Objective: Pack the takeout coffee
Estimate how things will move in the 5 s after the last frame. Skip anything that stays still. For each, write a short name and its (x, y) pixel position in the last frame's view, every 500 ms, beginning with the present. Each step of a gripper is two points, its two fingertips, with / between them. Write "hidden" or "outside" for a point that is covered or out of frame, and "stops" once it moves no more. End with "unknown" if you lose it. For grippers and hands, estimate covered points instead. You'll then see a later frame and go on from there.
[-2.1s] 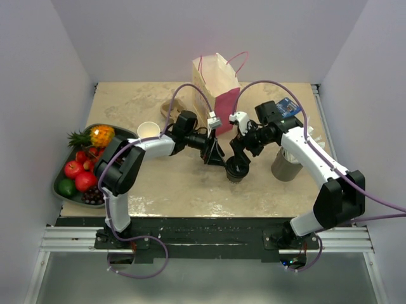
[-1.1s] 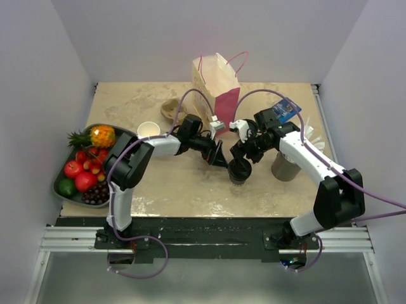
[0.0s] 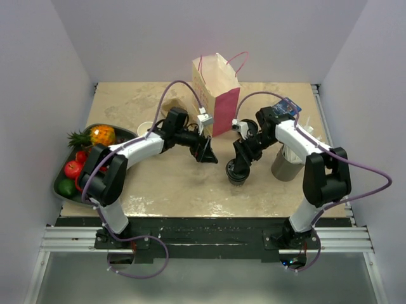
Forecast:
black lidded coffee cup: (237, 172) (230, 171) (224, 169) (222, 169) (222, 169) (220, 170) (218, 170) stops
robot's right gripper: (235, 171)/(241, 165) (228, 165)/(234, 161) (217, 162)/(225, 158) (222, 157)/(231, 153) (223, 160)/(229, 158) (222, 163)/(227, 162) (223, 160)/(230, 159) (229, 159)/(237, 157) (229, 163)/(237, 162) stops

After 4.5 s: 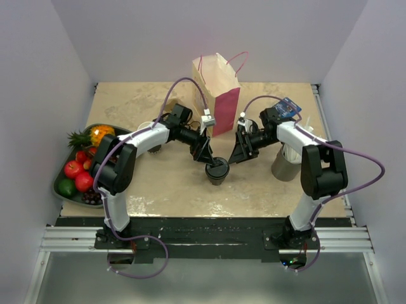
robot's left gripper: (212, 153)/(215, 163) (213, 152)/(215, 162) (213, 152)/(216, 162) (213, 155)/(215, 165) (212, 158)/(214, 167) (213, 155)/(215, 166) (212, 155)/(214, 166) (210, 160)/(212, 171) stops
robot's right gripper: (229, 162)/(235, 162) (228, 163)/(235, 163) (228, 166)/(235, 165) (227, 168)/(236, 166) (226, 169)/(235, 167) (227, 162)/(237, 157) (227, 171)/(237, 166) (224, 173)/(233, 167) (223, 174)/(232, 169) (224, 179)/(233, 171) (225, 179)/(233, 170)

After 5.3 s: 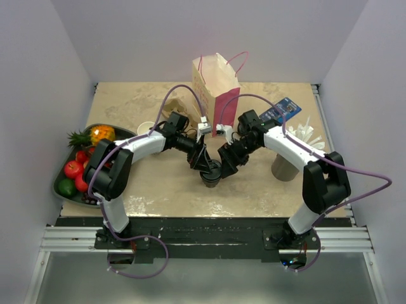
black lidded coffee cup: (211, 173) (210, 173) (208, 173) (206, 175) (204, 178) stops
robot's left gripper: (211, 161)/(212, 171) (211, 161)/(212, 171) (211, 160)/(213, 171) (212, 161)/(213, 171) (211, 161)/(213, 171) (205, 160)/(207, 170) (199, 163)/(201, 172) (198, 161)/(200, 172) (194, 167)/(197, 177) (195, 168)/(198, 177) (195, 170)/(199, 178)
robot's right gripper: (222, 177)/(229, 168) (222, 177)/(230, 170) (219, 175)/(228, 169) (218, 172)/(227, 168) (216, 170)/(224, 166) (212, 167)/(220, 164) (207, 166)/(213, 164) (207, 162)/(213, 158) (199, 164)/(207, 159) (198, 168)/(205, 164) (197, 169)/(204, 166)

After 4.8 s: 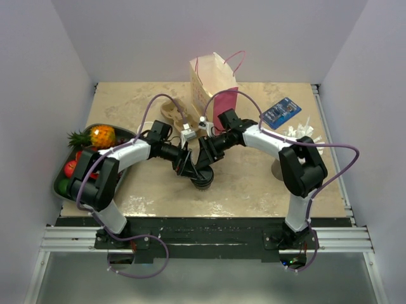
black lidded coffee cup: (202, 177) (204, 177) (206, 176) (206, 175) (206, 175) (209, 175) stops
robot's left gripper: (195, 170)/(199, 178) (197, 167)/(200, 175) (195, 154)/(199, 165) (192, 161)/(197, 171) (192, 168)/(196, 177) (194, 171)/(199, 177) (194, 166)/(198, 174) (201, 162)/(204, 170) (206, 171)/(209, 174) (207, 173)/(209, 174) (207, 156)/(211, 164)
robot's right gripper: (197, 169)/(203, 166) (199, 168)/(207, 164) (207, 164)/(214, 160) (210, 167)/(217, 162) (210, 170)/(217, 165) (210, 173)/(215, 171) (212, 172)/(215, 171) (216, 174)/(218, 171) (217, 176)/(219, 175) (217, 176)/(218, 176) (215, 170)/(220, 165)

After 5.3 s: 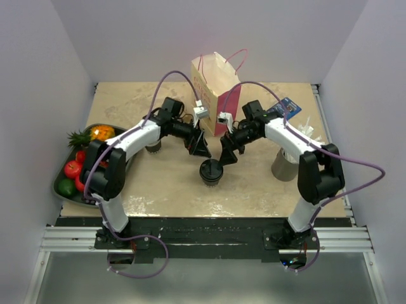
black lidded coffee cup: (211, 173) (207, 172) (191, 172) (163, 173) stops
brown cardboard cup carrier: (180, 118) (180, 118) (180, 118) (180, 118) (180, 118) (180, 118) (180, 118) (180, 118) (180, 118) (179, 116) (175, 111)
robot's left gripper: (207, 145)/(211, 156) (167, 90)/(178, 106) (140, 92)/(155, 104) (133, 90)/(151, 101) (149, 72)/(163, 86) (170, 99)/(179, 107) (177, 108)/(186, 116) (178, 110)/(185, 118) (179, 114)/(184, 119) (180, 113)/(185, 118) (173, 108)/(179, 114)
robot's right gripper: (218, 165)/(223, 154) (224, 183)/(220, 165) (204, 188)/(199, 171) (174, 190)/(170, 172) (209, 147)/(214, 128) (230, 97)/(246, 85) (233, 101)/(249, 91) stops

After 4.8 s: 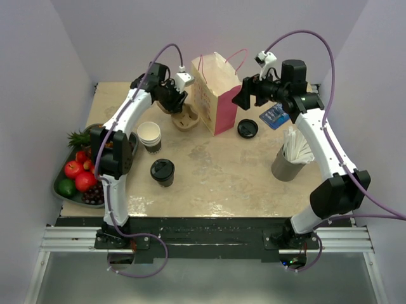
brown cardboard cup carrier: (178, 111) (172, 111) (172, 111) (166, 112) (158, 113) (160, 116) (162, 119) stops
robot's left gripper: (176, 105)/(181, 111) (166, 108)/(172, 113) (166, 106)/(172, 112) (161, 106)/(167, 110) (154, 107)/(161, 110) (155, 107)/(164, 111) (161, 113)/(169, 118) (161, 113)/(167, 117) (161, 113)/(167, 117) (159, 114)/(164, 116) (157, 107)/(166, 116)

